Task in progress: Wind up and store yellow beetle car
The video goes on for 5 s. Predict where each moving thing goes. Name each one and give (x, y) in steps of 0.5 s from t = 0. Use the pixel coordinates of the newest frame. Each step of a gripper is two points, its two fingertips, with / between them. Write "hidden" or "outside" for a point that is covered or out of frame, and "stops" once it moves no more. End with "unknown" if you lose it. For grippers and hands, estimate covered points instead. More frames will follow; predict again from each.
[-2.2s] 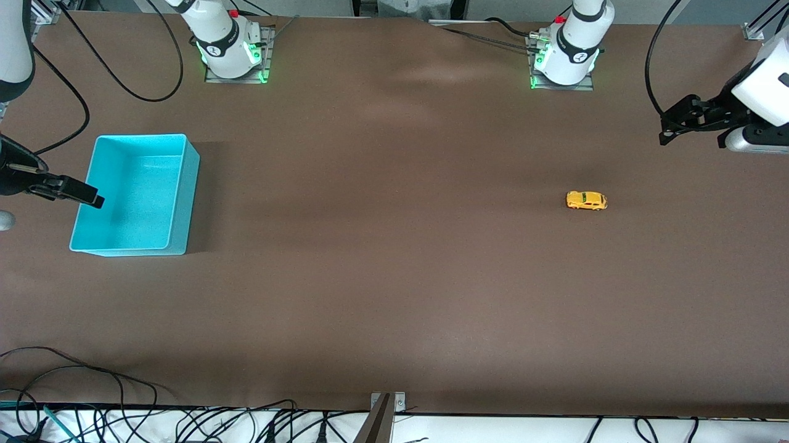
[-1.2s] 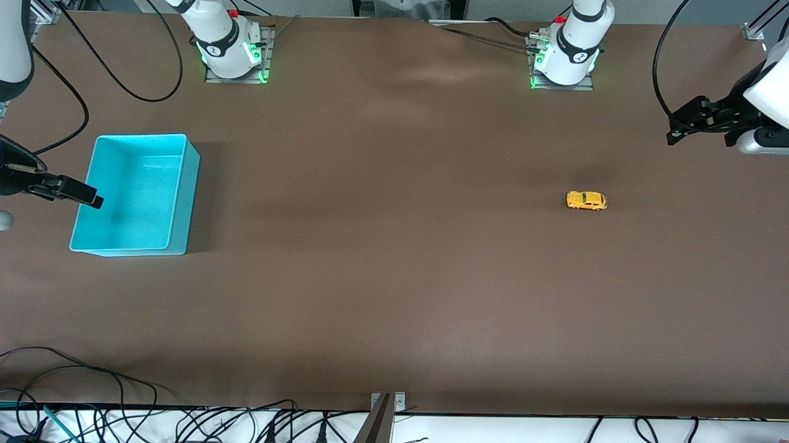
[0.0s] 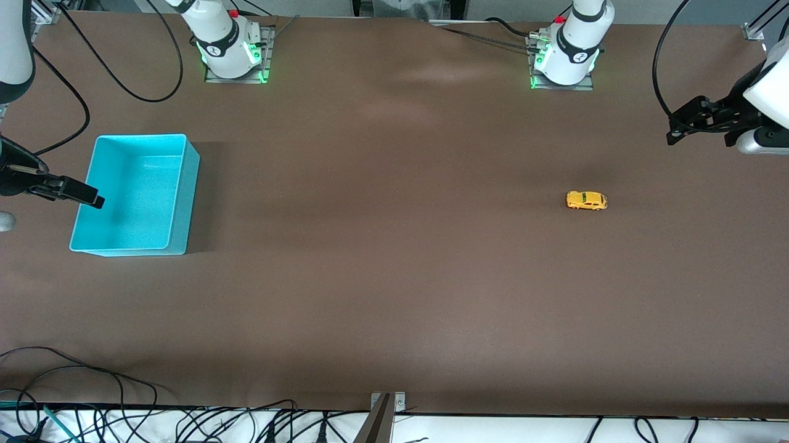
robot's left gripper: (671, 138)/(724, 140) (671, 138)/(724, 140) (671, 139)/(724, 140) (671, 139)/(724, 140) (671, 138)/(724, 140) (657, 147)/(707, 148) (636, 165)/(679, 165) (614, 173)/(652, 172) (598, 177)/(633, 176) (588, 169)/(621, 176) (588, 165)/(612, 188)

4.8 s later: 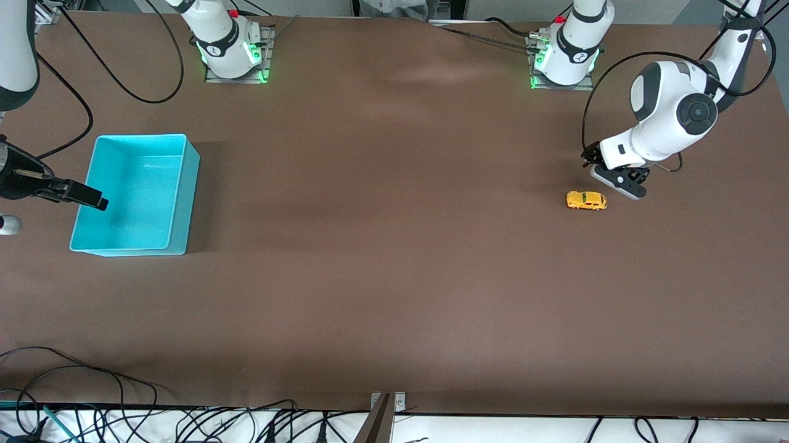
yellow beetle toy car: (587, 201) (587, 201) (587, 201) (587, 201) (589, 201) (596, 201) (612, 202) (629, 202) (618, 202) (584, 202) (550, 202)
robot's left gripper: (587, 165)/(616, 181) (589, 167)/(604, 195) (593, 177)/(598, 206) (594, 184)/(597, 211) (594, 193)/(595, 206) (598, 193)/(600, 206) (620, 193)/(622, 206) (637, 194)/(639, 207) (637, 194)/(639, 207) (635, 190)/(639, 209) (636, 186)/(642, 214)

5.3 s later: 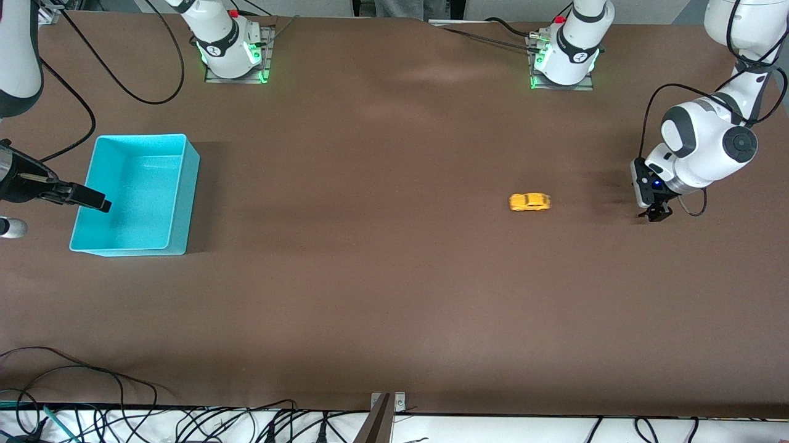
yellow beetle toy car: (530, 202) (419, 205) (321, 209) (279, 211) (273, 211) (270, 212) (270, 212) (270, 212) (271, 213) (271, 216) (266, 220)
robot's left gripper: (636, 186)/(642, 214) (643, 191)/(651, 220) (661, 191)/(671, 221) (684, 168)/(699, 200) (697, 149)/(722, 185) (709, 116)/(743, 153) (706, 95)/(753, 124) (680, 98)/(733, 115) (663, 114)/(714, 117) (667, 126)/(717, 125) (669, 125)/(719, 124)
robot's right gripper: (66, 200)/(107, 207) (66, 200)/(107, 207) (67, 200)/(107, 207) (91, 209)/(133, 205) (148, 219)/(178, 192) (196, 231)/(207, 195) (239, 236)/(244, 203) (260, 230)/(263, 199) (265, 231)/(269, 202) (271, 227)/(273, 208) (268, 228)/(269, 214)

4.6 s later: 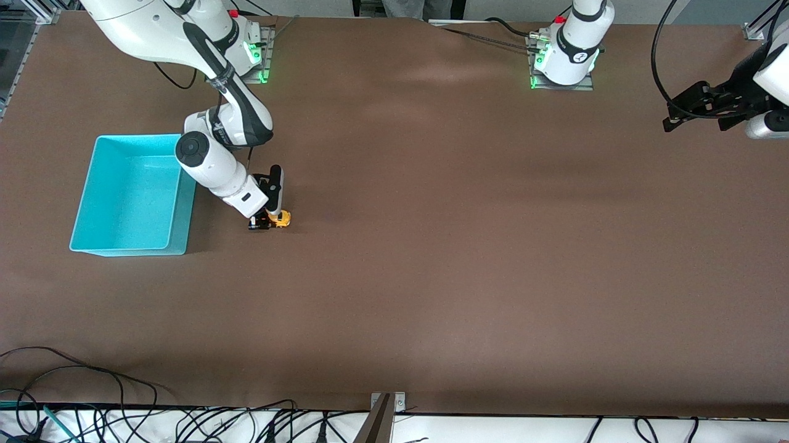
yellow beetle toy car: (271, 219) (264, 220) (194, 201) (135, 189) (134, 190) (142, 193) stops
robot's right gripper: (272, 225)/(273, 211) (263, 227)/(265, 212) (190, 209)/(197, 194) (126, 197)/(136, 182) (131, 201)/(140, 188) (137, 199)/(145, 186) (143, 200)/(151, 187) (143, 204)/(155, 187) (123, 218)/(139, 196) (80, 212)/(105, 191) (73, 190)/(111, 184)

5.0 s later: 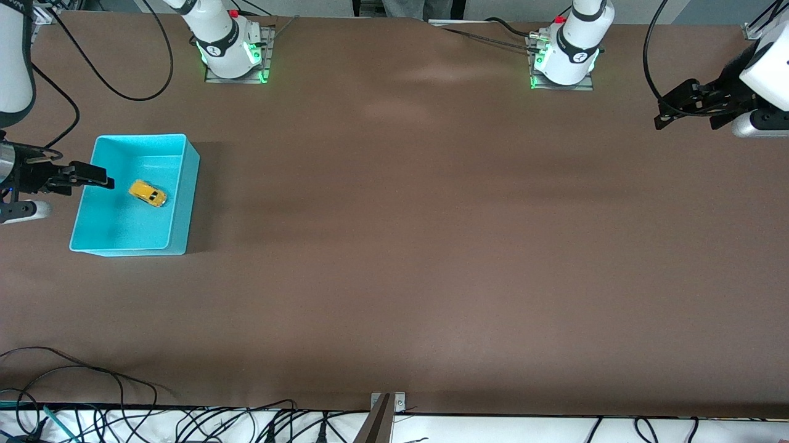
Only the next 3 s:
robot's right gripper: (73, 190)/(111, 184) (65, 163)/(112, 164) (59, 150)/(106, 154) (67, 147)/(114, 148) stops

